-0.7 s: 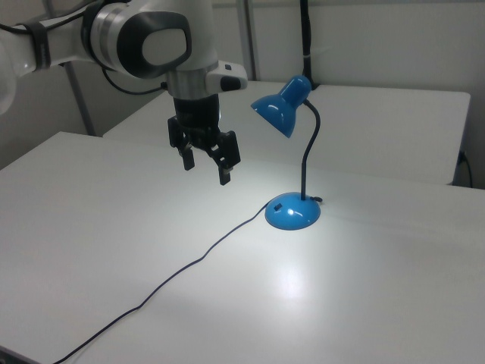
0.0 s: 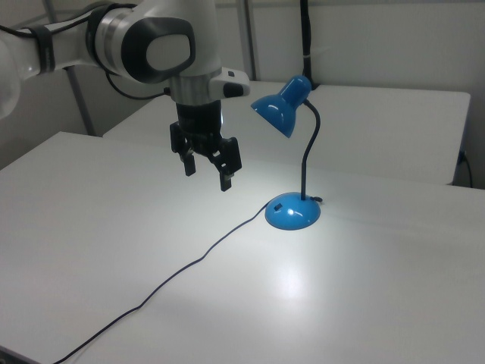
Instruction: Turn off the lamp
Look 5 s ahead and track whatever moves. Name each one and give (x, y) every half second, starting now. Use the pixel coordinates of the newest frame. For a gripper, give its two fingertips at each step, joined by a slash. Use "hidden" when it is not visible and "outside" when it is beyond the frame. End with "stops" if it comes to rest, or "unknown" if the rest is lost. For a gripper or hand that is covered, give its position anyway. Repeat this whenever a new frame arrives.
gripper: (226, 188)/(194, 175) (225, 188)/(194, 175) (215, 189)/(203, 184) (220, 185)/(214, 181) (222, 180)/(221, 179) (229, 187)/(229, 186) (248, 197)/(247, 196) (267, 194)/(266, 193) (272, 200)/(271, 199) (275, 205)/(275, 204) (279, 207)/(278, 206)

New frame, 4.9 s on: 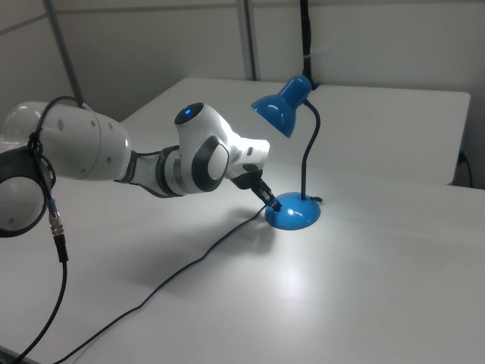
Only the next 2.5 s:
gripper: (279, 207)/(278, 206) (279, 209)/(278, 208) (279, 209)/(278, 208) (278, 211)/(277, 210) (265, 208)/(262, 205) (218, 205)/(209, 197)

